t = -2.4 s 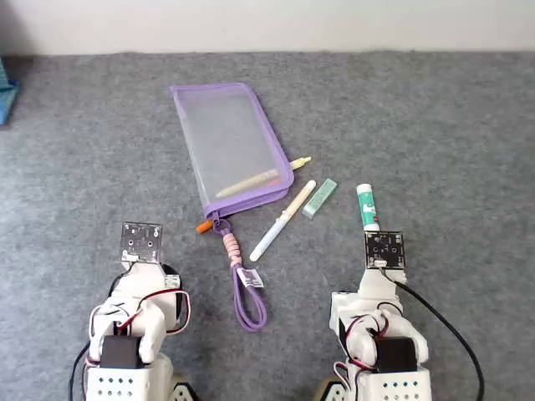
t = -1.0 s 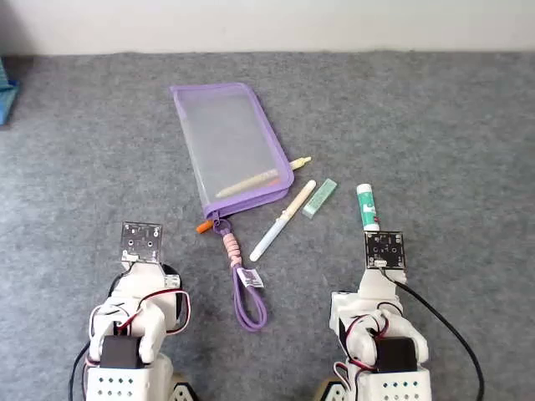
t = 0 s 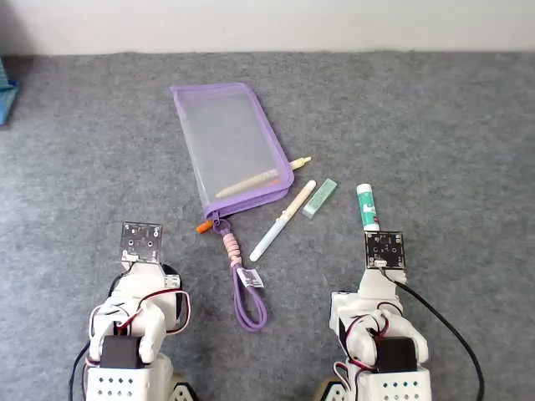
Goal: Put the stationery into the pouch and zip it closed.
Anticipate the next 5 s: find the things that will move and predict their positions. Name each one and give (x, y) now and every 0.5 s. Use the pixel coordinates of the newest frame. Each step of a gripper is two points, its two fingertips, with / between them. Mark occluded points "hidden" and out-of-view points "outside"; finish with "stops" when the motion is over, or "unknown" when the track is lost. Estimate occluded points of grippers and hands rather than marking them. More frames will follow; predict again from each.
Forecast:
right gripper: (361, 284)/(369, 284) (354, 285)/(362, 284) (328, 289)/(336, 287) (319, 250)/(358, 250) (286, 221)/(322, 203) (234, 214)/(263, 196) (218, 221)/(240, 207) (216, 223)/(233, 212) (223, 221)/(236, 213) (230, 219)/(238, 214) (228, 209)/(236, 204)

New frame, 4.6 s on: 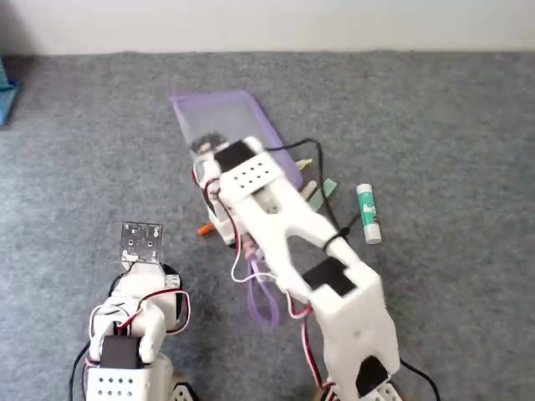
purple mesh zipper pouch: (236, 151) (235, 155) (234, 160) (234, 161) (233, 161) (229, 164) (224, 167) (221, 169) (223, 168) (225, 167) (221, 172)
left gripper: (154, 267)/(162, 267) (158, 267)/(166, 267) (162, 267)/(171, 267) (159, 244)/(181, 245) (150, 206)/(197, 208) (148, 198)/(194, 200) (149, 199)/(186, 199) (151, 199)/(180, 198) (158, 200)/(177, 200) (165, 201)/(174, 201) (160, 204)/(165, 204)
right gripper: (232, 219)/(239, 214) (227, 206)/(235, 201) (222, 194)/(231, 189) (220, 189)/(229, 183) (220, 188)/(228, 183) (215, 193)/(223, 188) (209, 199)/(217, 194) (216, 199)/(224, 193) (243, 188)/(252, 183) (271, 177)/(280, 174) (294, 172)/(303, 169)

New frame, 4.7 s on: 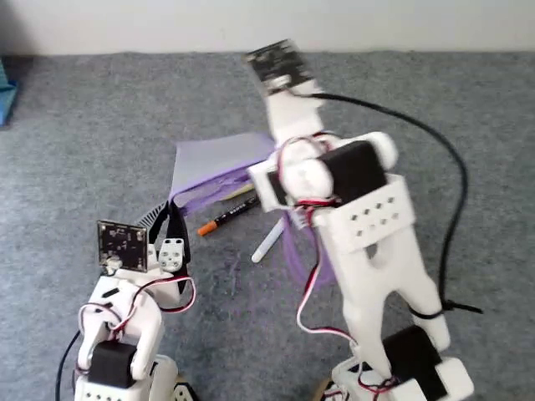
purple mesh zipper pouch: (226, 167) (219, 176) (211, 185) (217, 183) (223, 181) (228, 179) (209, 186) (177, 205) (170, 212) stops
left gripper: (167, 201)/(172, 201) (155, 206)/(161, 206) (144, 211)/(150, 210) (155, 210)/(162, 212) (166, 210)/(174, 214) (176, 210)/(186, 216) (157, 213)/(165, 218) (121, 223)/(129, 227) (111, 234)/(120, 236) (111, 230)/(120, 228) (114, 238)/(123, 236)
right gripper: (282, 173)/(291, 170) (302, 171)/(312, 168) (323, 170)/(333, 167) (311, 175)/(325, 169) (300, 180)/(317, 172) (288, 185)/(309, 174) (297, 181)/(325, 172) (336, 174)/(384, 174) (362, 183)/(403, 187) (358, 188)/(394, 194) (352, 193)/(384, 195)

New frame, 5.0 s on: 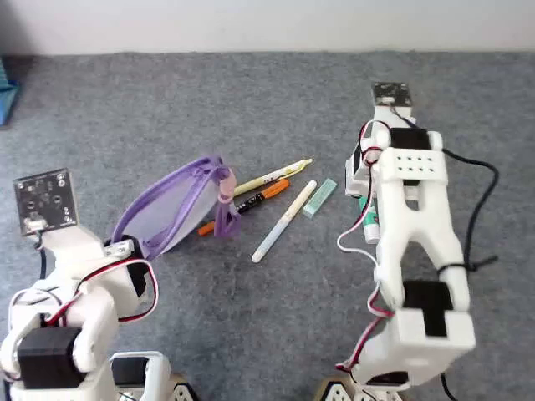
green and white glue stick: (369, 214) (366, 214) (364, 215) (347, 223) (291, 225) (190, 182) (140, 177) hidden hidden hidden (147, 234)
right gripper: (352, 193)/(384, 195) (352, 199)/(377, 200) (353, 206)/(371, 205) (335, 210)/(356, 208) (271, 219)/(301, 208) (166, 181)/(199, 165) (116, 174)/(147, 157) (125, 185)/(156, 162) (184, 183)/(216, 170) (253, 178)/(286, 180) (309, 175)/(341, 188)

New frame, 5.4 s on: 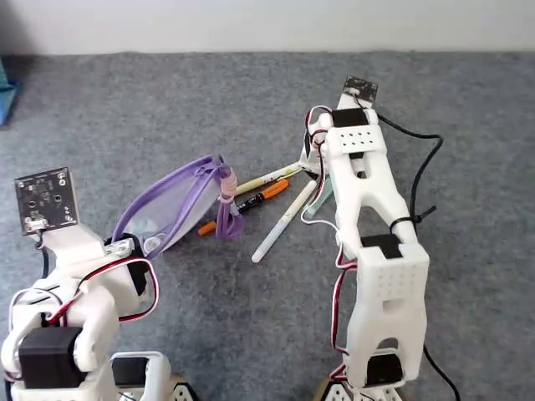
mint green eraser: (321, 198) (327, 198) (334, 193) (298, 206) (244, 216) (189, 216) (158, 214) (153, 222) stops
right gripper: (313, 179)/(339, 191) (321, 185)/(340, 196) (329, 179)/(346, 189) (291, 186)/(310, 189) (228, 208)/(252, 192) (167, 211)/(187, 189) (136, 212)/(151, 189) (190, 183)/(204, 163) (277, 190)/(307, 195) (292, 194)/(321, 206) (292, 195)/(315, 206)

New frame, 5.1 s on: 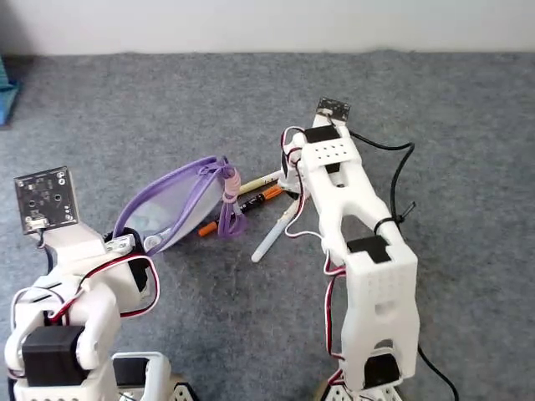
cream and pale blue pen: (283, 221) (289, 223) (297, 223) (300, 223) (273, 210) (208, 141) (158, 157) (156, 190) (165, 211) (167, 216) (167, 216)
right gripper: (293, 195)/(314, 206) (296, 192)/(311, 199) (303, 185)/(317, 190) (301, 176)/(317, 178) (257, 154)/(281, 147) (189, 96)/(216, 82) (128, 129)/(148, 113) (155, 150)/(173, 135) (220, 138)/(241, 125) (252, 146)/(278, 144) (276, 160)/(306, 171)

